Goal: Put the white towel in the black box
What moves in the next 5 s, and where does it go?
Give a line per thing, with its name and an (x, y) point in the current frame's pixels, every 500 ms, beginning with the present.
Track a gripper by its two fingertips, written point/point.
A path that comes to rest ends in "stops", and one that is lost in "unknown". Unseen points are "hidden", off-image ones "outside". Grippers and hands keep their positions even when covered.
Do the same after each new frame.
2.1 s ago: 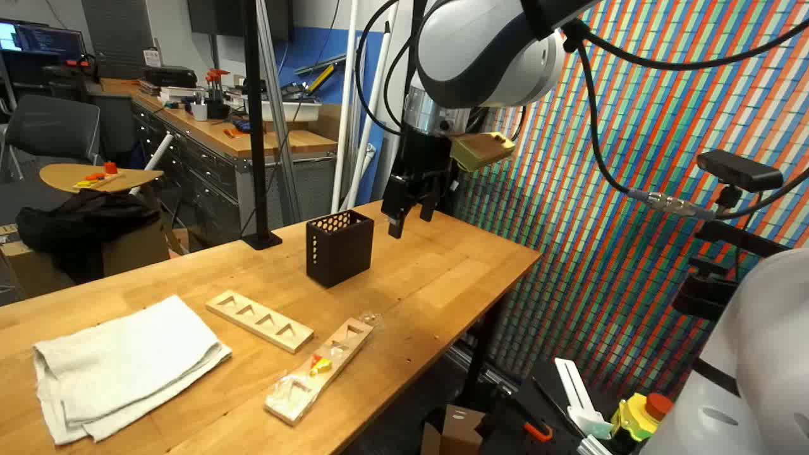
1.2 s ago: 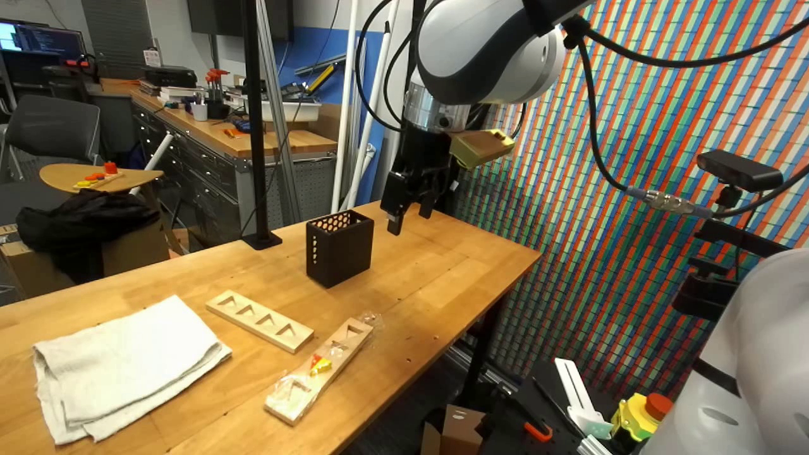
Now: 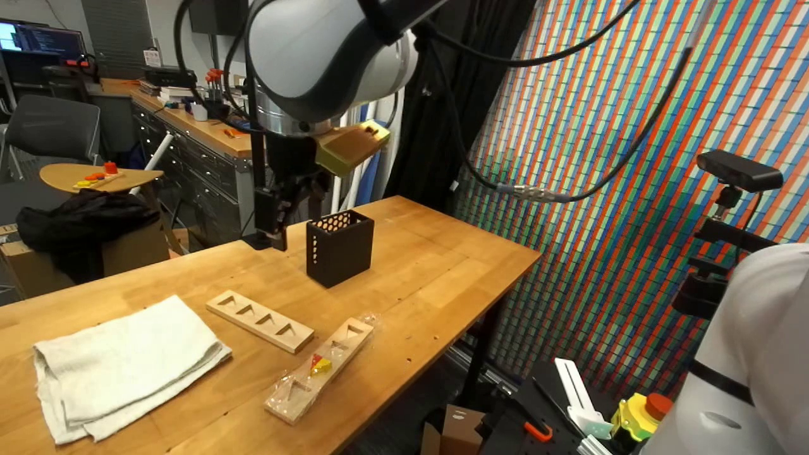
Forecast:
white towel: (124, 365) (124, 365) (124, 365) (124, 365) (124, 365) (122, 366) (116, 367) (112, 366) (116, 355) (170, 294) (240, 237)
gripper: (314, 219)/(283, 247) (239, 216)/(199, 244) (172, 243)/(118, 275) (140, 285)/(81, 323) (143, 324)/(89, 365) (144, 330)/(93, 369) (125, 336)/(101, 354) (104, 342)/(95, 348) (103, 319)/(95, 325) (157, 262)/(150, 267) (232, 206)/(227, 210)

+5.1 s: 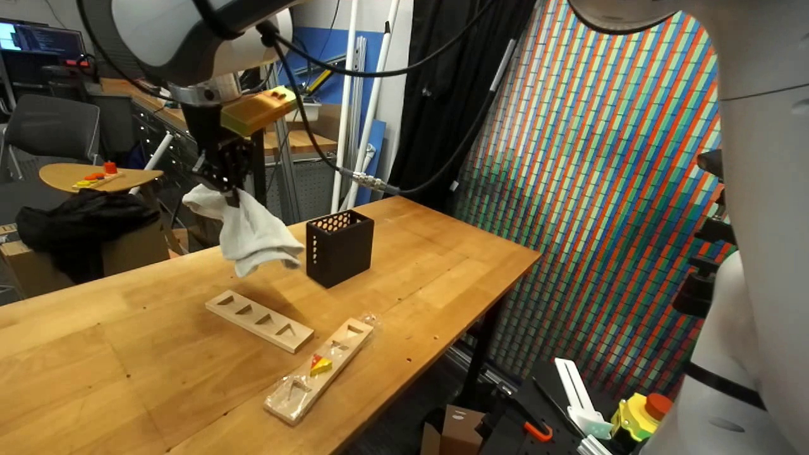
white towel: (249, 230) (300, 204) (344, 191) (346, 200) (346, 210) (348, 220) (347, 226) (344, 224) stops
gripper: (240, 201)/(235, 205) (298, 176)/(294, 179) (338, 167)/(336, 170) (342, 177)/(340, 180) (344, 189)/(341, 191) (345, 203)/(342, 205) (340, 220)/(337, 222) (335, 223)/(332, 225) stops

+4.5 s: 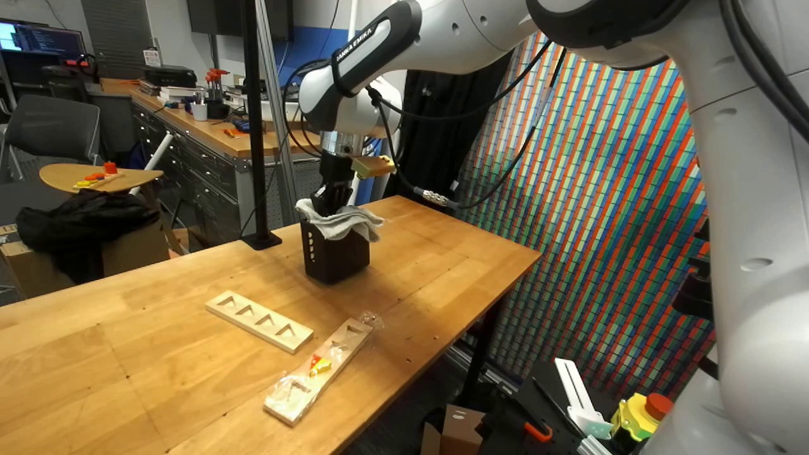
gripper: (330, 229)/(327, 230) (331, 227)/(328, 229) (330, 225)/(327, 226) (334, 222)/(326, 226) (343, 207)/(324, 217) (343, 184)/(329, 193) (326, 195)/(324, 197) (330, 205)/(327, 207) (334, 213)/(332, 215) (332, 226)/(329, 228) (329, 230)/(326, 232)

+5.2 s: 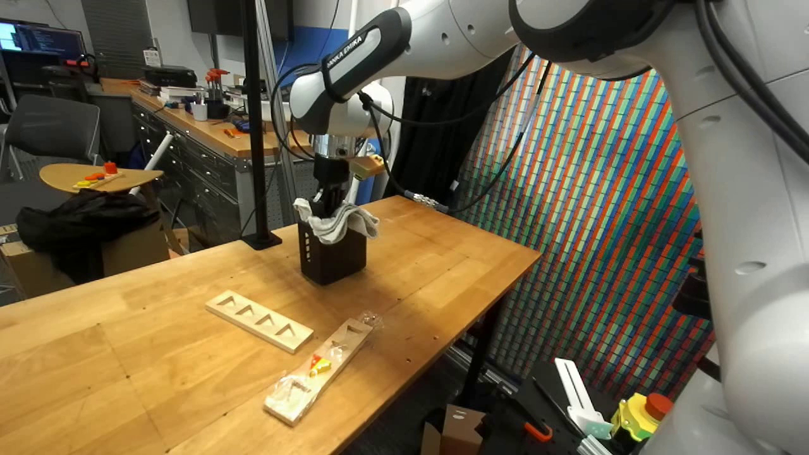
gripper: (327, 232)/(325, 234) (326, 234)/(324, 235) (326, 229)/(323, 231) (327, 223)/(325, 224) (331, 215)/(329, 217) (337, 199)/(334, 200) (329, 196)/(326, 197) (336, 200)/(333, 202) (340, 204)/(336, 206) (338, 211)/(335, 212) (336, 223)/(332, 224)

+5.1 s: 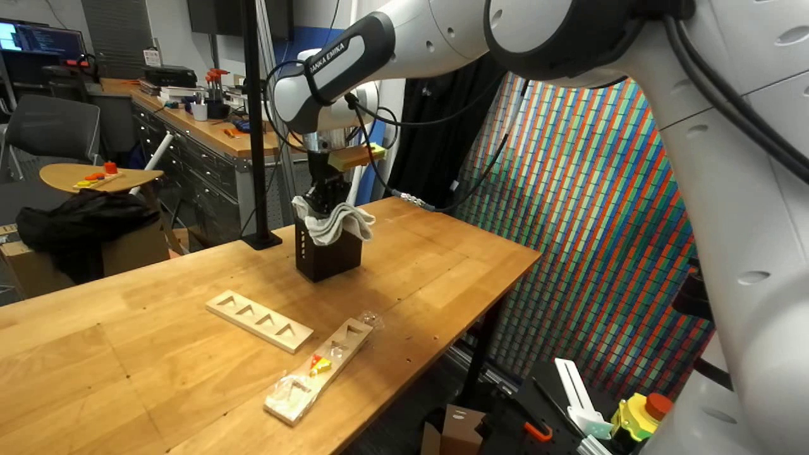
gripper: (335, 225)/(332, 226) (332, 230)/(329, 232) (330, 235)/(326, 236) (328, 246)/(325, 247) (328, 241)/(325, 243) (328, 222)/(325, 224) (341, 181)/(338, 183) (345, 181)/(342, 182) (345, 196)/(342, 198) (344, 209)/(341, 211) (338, 210)/(335, 212)

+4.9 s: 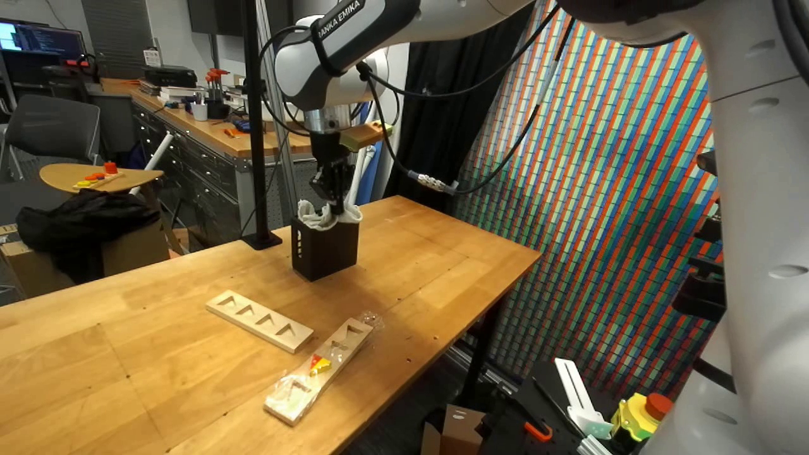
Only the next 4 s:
white towel: (329, 221) (327, 221) (325, 227) (321, 236) (314, 245) stops
gripper: (341, 211)/(338, 213) (329, 208)/(326, 210) (325, 224)/(322, 225) (321, 235)/(318, 237) (315, 251)/(312, 252) (311, 252)/(308, 253) (310, 236)/(307, 237) (317, 201)/(314, 202) (325, 179)/(319, 182)

